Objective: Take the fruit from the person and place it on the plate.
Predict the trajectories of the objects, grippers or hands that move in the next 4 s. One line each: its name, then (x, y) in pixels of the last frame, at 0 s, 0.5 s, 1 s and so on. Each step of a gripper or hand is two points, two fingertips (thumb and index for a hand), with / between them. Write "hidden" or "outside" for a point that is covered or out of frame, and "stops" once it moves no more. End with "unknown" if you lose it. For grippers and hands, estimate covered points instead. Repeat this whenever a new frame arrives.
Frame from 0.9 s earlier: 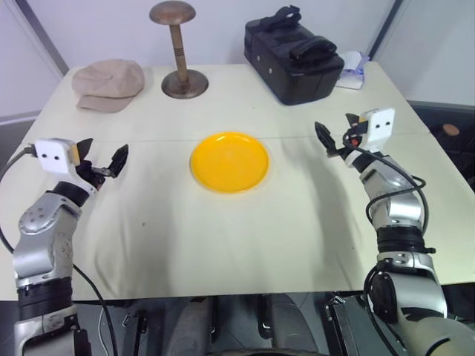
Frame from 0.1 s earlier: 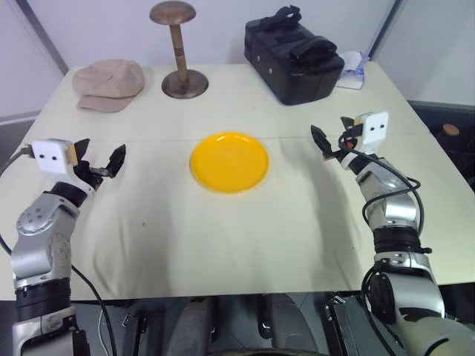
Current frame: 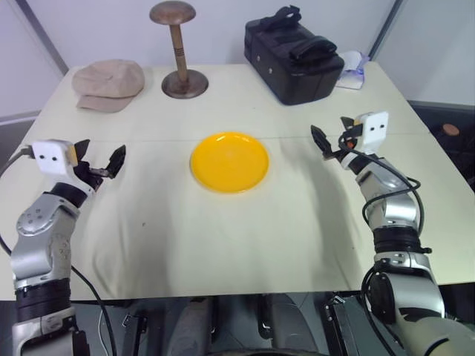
yellow banana: hidden hidden (434, 53) (233, 84) (177, 97) (176, 98) (171, 100) (172, 104) (192, 113)
left gripper: (90, 139)/(125, 145) (89, 139)/(123, 145) (89, 139)/(124, 145) (89, 140)/(124, 145) (102, 130)/(134, 139) (121, 114)/(150, 128) (153, 105)/(179, 119) (180, 111)/(195, 120) (201, 121)/(209, 128)
right gripper: (311, 125)/(341, 116) (312, 125)/(341, 116) (312, 125)/(342, 116) (311, 125)/(341, 117) (297, 135)/(323, 123) (275, 151)/(294, 132) (267, 156)/(285, 135) stops
human hand: outside outside (453, 28)/(423, 33) (251, 61)/(225, 58) (195, 76)/(170, 70) (193, 78)/(169, 70) (188, 80)/(164, 71) (201, 72)/(180, 63) (276, 80)/(256, 73)

